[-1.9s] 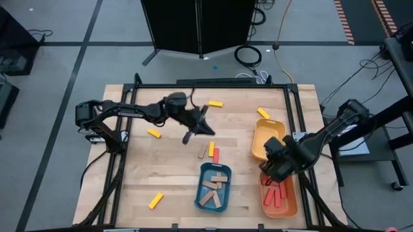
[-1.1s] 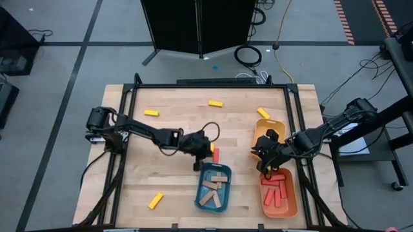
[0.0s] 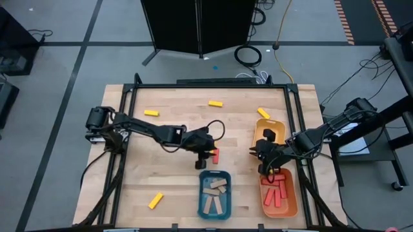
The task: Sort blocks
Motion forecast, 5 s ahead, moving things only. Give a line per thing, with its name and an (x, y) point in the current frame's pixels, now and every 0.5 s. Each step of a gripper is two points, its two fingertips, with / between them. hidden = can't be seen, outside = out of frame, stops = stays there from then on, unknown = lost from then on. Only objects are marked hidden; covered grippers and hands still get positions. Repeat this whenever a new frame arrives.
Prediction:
robot's left gripper: (217, 149)/(216, 155) (223, 148)/(221, 162) (219, 142)/(219, 157) (220, 147)/(218, 161) (218, 147)/(217, 161) (218, 148)/(217, 162) (218, 149)/(217, 163) (213, 150)/(212, 164) (218, 146)/(216, 161) stops
robot's right gripper: (250, 152)/(250, 152) (248, 146)/(248, 146) (248, 152)/(248, 152) (247, 152)/(247, 152) (247, 152)/(247, 152) (247, 152)/(247, 152) (247, 153)/(247, 153) (247, 151)/(247, 151) (246, 150)/(246, 150) (246, 149)/(246, 149) (244, 146)/(244, 146)

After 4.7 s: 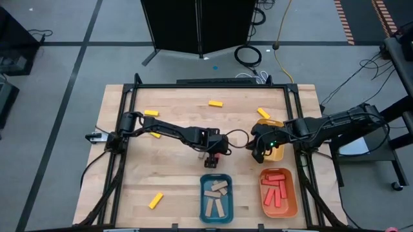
red block: (217, 155) (217, 155) (217, 155) (217, 155) (217, 155) (222, 151) (237, 140) (252, 136) (267, 132) (273, 131) (273, 131)
robot's left gripper: (220, 144)/(219, 158) (221, 146)/(218, 161) (221, 145)/(218, 160) (220, 147)/(218, 162) (219, 147)/(217, 162) (218, 147)/(217, 160) (245, 135)/(248, 150) (268, 117)/(273, 136) (273, 118)/(277, 139) (276, 121)/(278, 143) (277, 121)/(278, 144)
robot's right gripper: (246, 147)/(246, 147) (243, 146)/(243, 146) (243, 147)/(243, 147) (244, 148)/(244, 148) (244, 148)/(244, 148) (245, 148)/(245, 148) (264, 139)/(264, 139) (282, 128)/(281, 128) (277, 134)/(271, 131) (274, 132)/(267, 129) (273, 132)/(267, 128)

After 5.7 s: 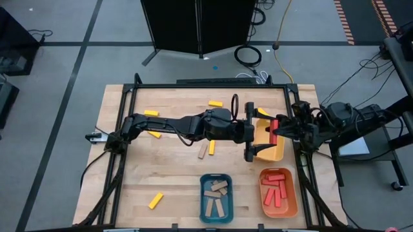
red block: (274, 131) (272, 140) (271, 149) (270, 161) (269, 186) (271, 191) (272, 198) (273, 203) stops
robot's left gripper: (278, 121)/(277, 145) (272, 114)/(275, 139) (244, 96)/(254, 120) (189, 119)/(197, 139) (179, 138)/(180, 157) (177, 147)/(178, 165) (181, 145)/(184, 163) (185, 140)/(193, 155) (194, 140)/(206, 148) (198, 145)/(210, 153) (196, 149)/(205, 155)
robot's right gripper: (271, 130)/(270, 129) (271, 129)/(269, 128) (272, 131)/(271, 130) (269, 165)/(268, 164) (274, 190)/(275, 189) (276, 197)/(279, 195) (276, 200)/(282, 195) (261, 176)/(266, 174) (256, 157)/(260, 155) (255, 156)/(259, 153) (254, 159)/(258, 157)

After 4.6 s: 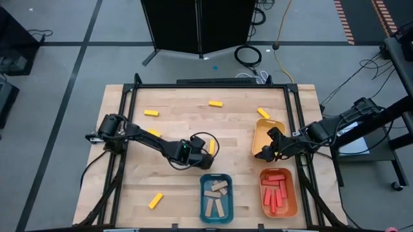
plain wooden block: (203, 151) (203, 151) hidden (205, 180) (212, 193) (221, 204) stops
robot's left gripper: (198, 146)/(210, 154) (196, 149)/(203, 154) (200, 150)/(202, 152) (203, 176)/(203, 180) (209, 192)/(208, 196) (212, 188)/(210, 196) (195, 164)/(195, 171) (166, 133)/(168, 140) (155, 131)/(153, 138) stops
robot's right gripper: (255, 156)/(259, 154) (253, 159)/(257, 157) (251, 158)/(255, 157) (249, 151)/(253, 150) (245, 151)/(249, 150) (244, 157)/(247, 156) (244, 157)/(247, 156) (244, 158)/(247, 156) (245, 150)/(247, 144) (241, 139)/(242, 131) (246, 132)/(246, 131)

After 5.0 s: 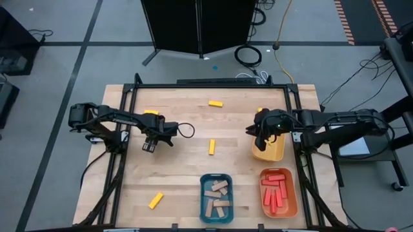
yellow block: (151, 113) (151, 113) (151, 113) (151, 113) (149, 105) (146, 95) hidden hidden hidden hidden hidden
robot's left gripper: (156, 134)/(154, 140) (156, 133)/(154, 138) (156, 129)/(154, 134) (153, 129)/(148, 138) (154, 134)/(154, 134) (184, 123)/(184, 123) (176, 108)/(177, 113) (178, 108)/(178, 113) (176, 109)/(175, 115) (181, 109)/(180, 115) (172, 100)/(173, 106)
robot's right gripper: (246, 132)/(246, 131) (244, 138)/(244, 138) (244, 137)/(244, 137) (244, 137)/(244, 137) (246, 138)/(246, 138) (251, 136)/(251, 136) (252, 138)/(252, 138) (254, 139)/(254, 139) (255, 140)/(255, 140) (254, 139)/(254, 139) (250, 132)/(250, 132)

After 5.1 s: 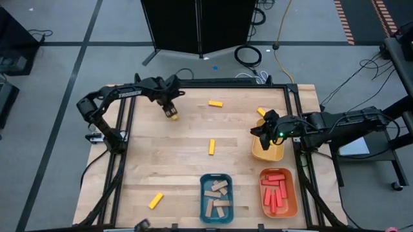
yellow block: (172, 114) (172, 114) (172, 114) hidden hidden (250, 127) (262, 134) (271, 140) stops
robot's left gripper: (167, 101)/(169, 106) (165, 110)/(171, 108) (169, 115)/(174, 112) (172, 118)/(176, 116) (198, 107)/(200, 107) (241, 125)/(243, 125) (264, 138)/(265, 138) (263, 136)/(270, 138) (223, 102)/(226, 112) (216, 96)/(215, 105) (223, 116)/(224, 126)
robot's right gripper: (251, 132)/(251, 132) (250, 130)/(250, 130) (250, 131)/(250, 131) (251, 137)/(251, 137) (257, 132)/(257, 132) (267, 103)/(267, 103) (267, 110)/(267, 110) (268, 110)/(268, 110) (269, 109)/(269, 109) (258, 109)/(258, 109) (253, 112)/(253, 112)

